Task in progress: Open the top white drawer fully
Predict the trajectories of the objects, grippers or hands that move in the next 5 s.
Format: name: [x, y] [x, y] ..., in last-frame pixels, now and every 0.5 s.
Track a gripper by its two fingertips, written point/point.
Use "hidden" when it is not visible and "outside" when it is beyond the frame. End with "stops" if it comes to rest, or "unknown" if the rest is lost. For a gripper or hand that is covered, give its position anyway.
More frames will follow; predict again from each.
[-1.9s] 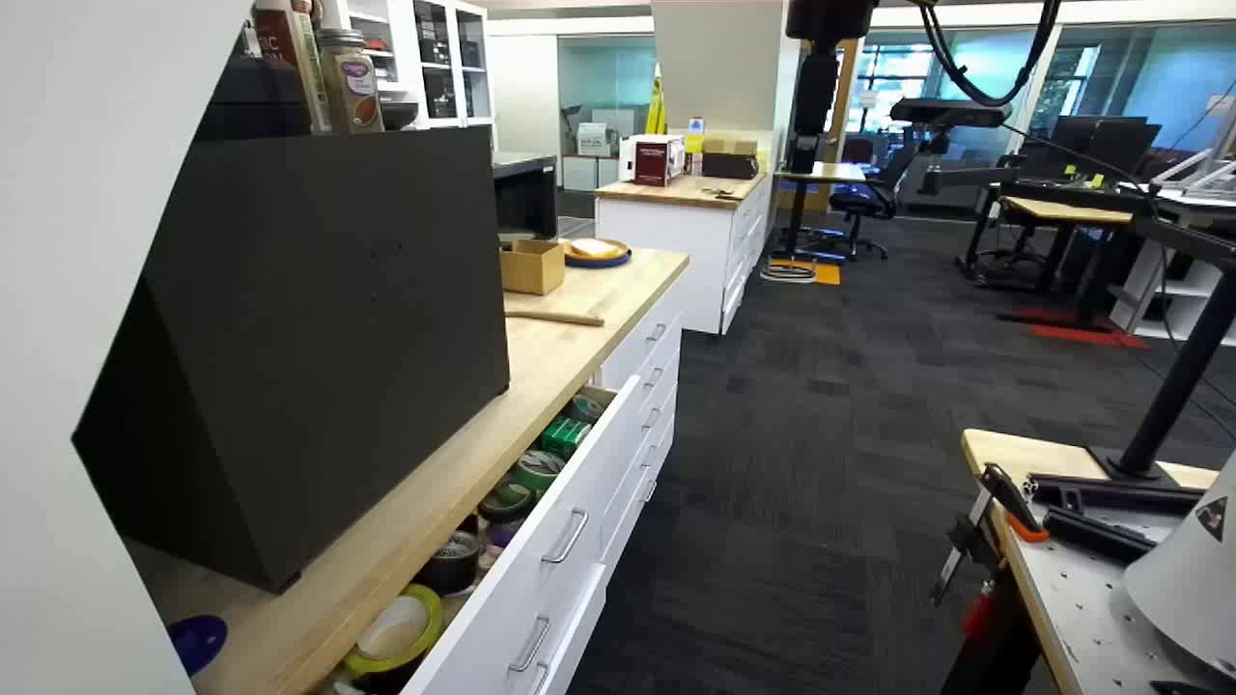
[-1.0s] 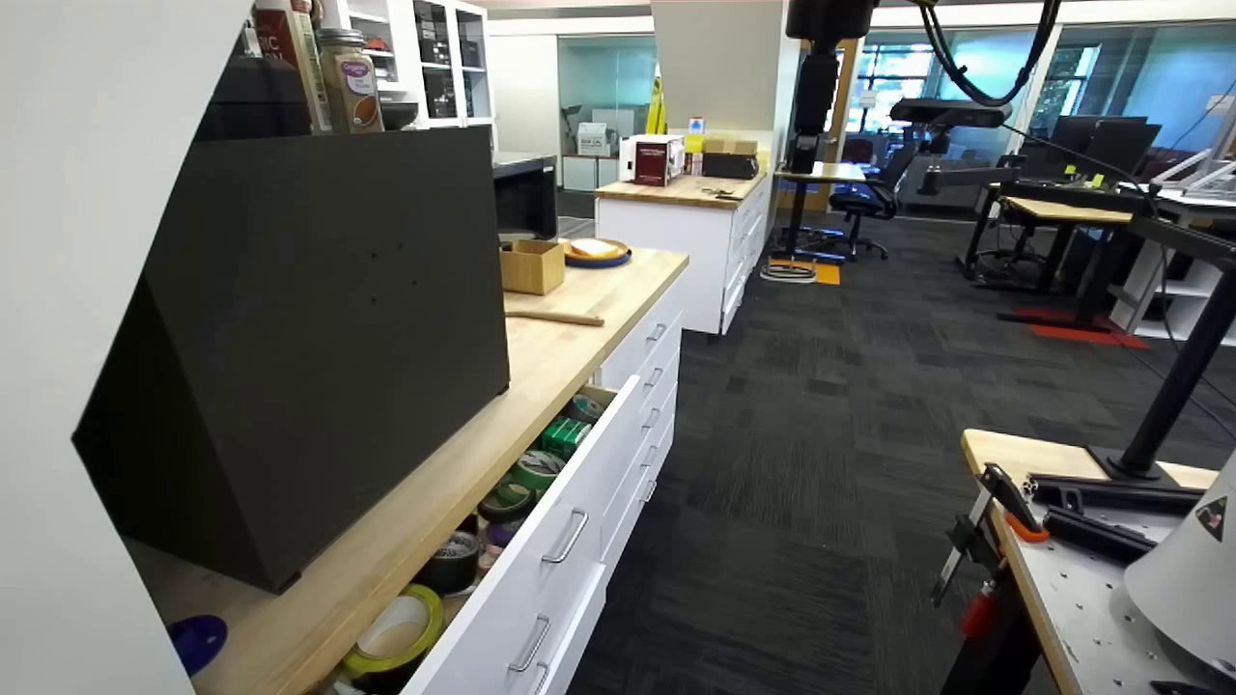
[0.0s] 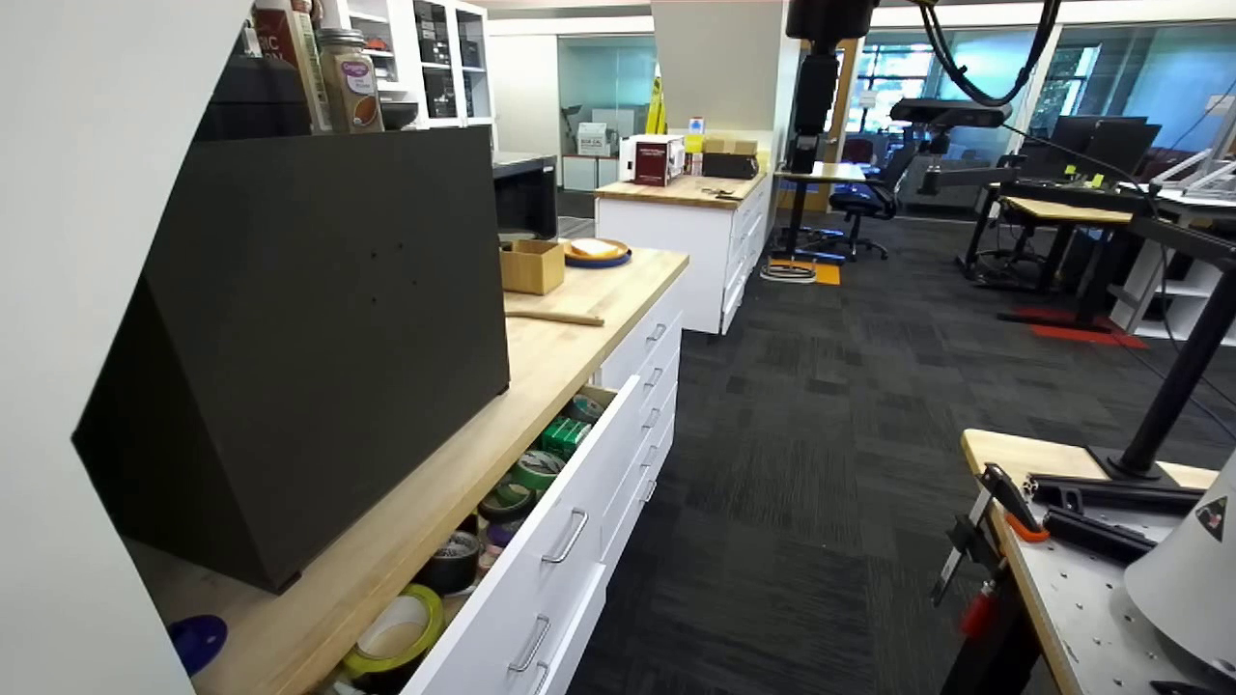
gripper: [804, 150]/[800, 171] [804, 150]/[800, 171] [798, 157]/[796, 179] [734, 239]/[749, 270] [691, 325]/[727, 364] [691, 335]/[729, 374] [691, 388]/[731, 427] [632, 419]/[678, 458] [594, 462]/[644, 502] [601, 475]/[651, 514] [598, 507]/[652, 543]

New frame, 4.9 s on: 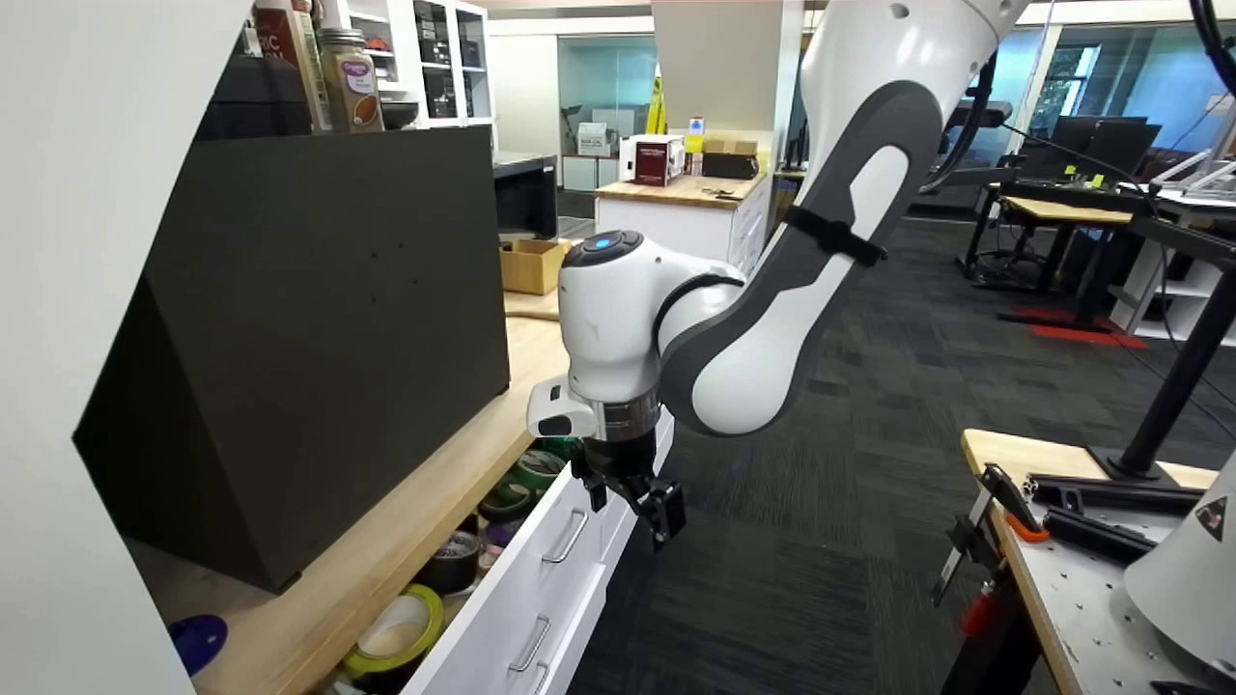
white drawer with tape rolls: [514, 548] [514, 548] [514, 548] [514, 548] [514, 548] [514, 548] [514, 548] [514, 548] [519, 551] [536, 555] [564, 561]
gripper: [600, 506]/[654, 543] [571, 502]/[625, 538] [542, 493]/[594, 530] [533, 505]/[584, 539] [519, 512]/[570, 544] [516, 524]/[567, 556] [513, 530]/[545, 550] [515, 533]/[536, 545] [525, 536]/[546, 548] [579, 563]/[603, 573] [661, 618]/[689, 624]

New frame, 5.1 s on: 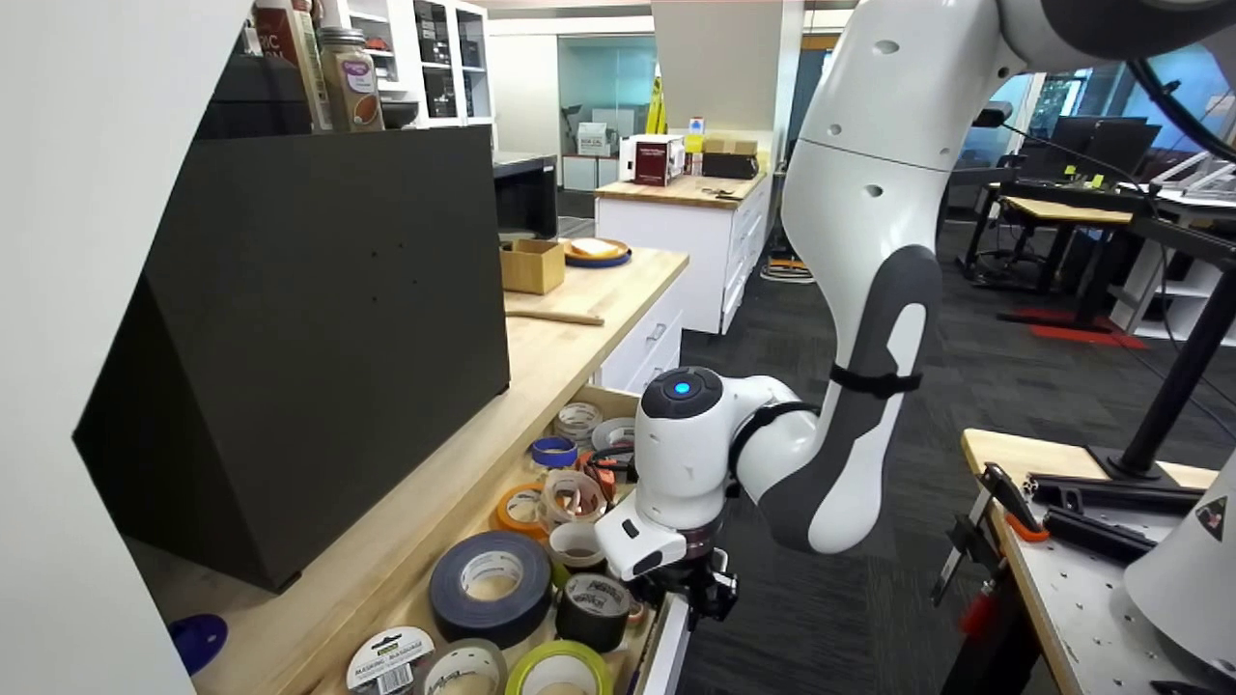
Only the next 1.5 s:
gripper: [661, 618]/[689, 624] [635, 590]/[687, 602] [614, 529]/[686, 550] [608, 485]/[671, 520]

